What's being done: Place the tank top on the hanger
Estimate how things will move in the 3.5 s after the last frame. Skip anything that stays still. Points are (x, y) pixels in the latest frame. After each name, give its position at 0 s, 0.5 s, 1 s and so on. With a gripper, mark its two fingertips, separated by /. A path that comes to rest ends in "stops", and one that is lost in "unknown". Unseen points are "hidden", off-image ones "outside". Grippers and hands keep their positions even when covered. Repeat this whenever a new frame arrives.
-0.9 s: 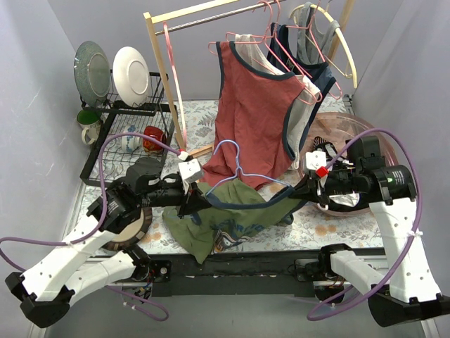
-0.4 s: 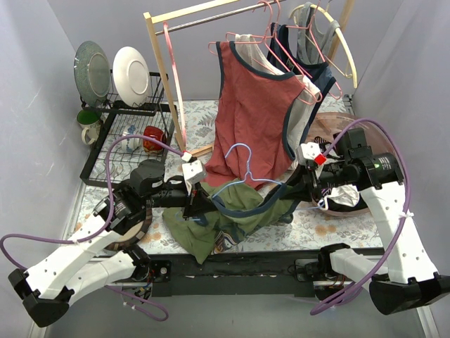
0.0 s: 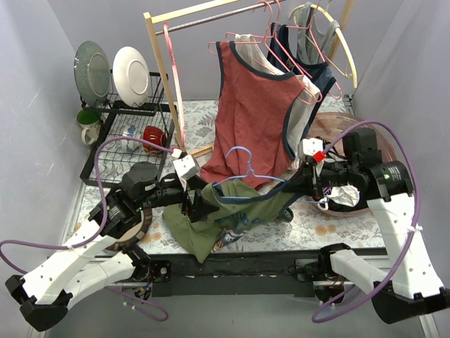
green printed tank top: (225, 215) (231, 184) (229, 144) (226, 129) stops
blue wire hanger: (256, 184) (262, 135) (253, 79) (249, 56) (248, 59) stops
robot's left gripper: (210, 186)/(220, 207) (181, 173)/(199, 198) (174, 175)/(194, 198) (173, 177)/(193, 200) (175, 178)/(194, 200) (179, 177)/(199, 198) (180, 180)/(200, 197) (172, 178)/(192, 193)
robot's right gripper: (281, 187)/(281, 187) (287, 143)/(287, 143) (278, 83)/(278, 83) (265, 73)/(265, 73) (261, 75)/(261, 75) (270, 83)/(287, 69) (320, 105)/(353, 90) (368, 120)/(407, 121)

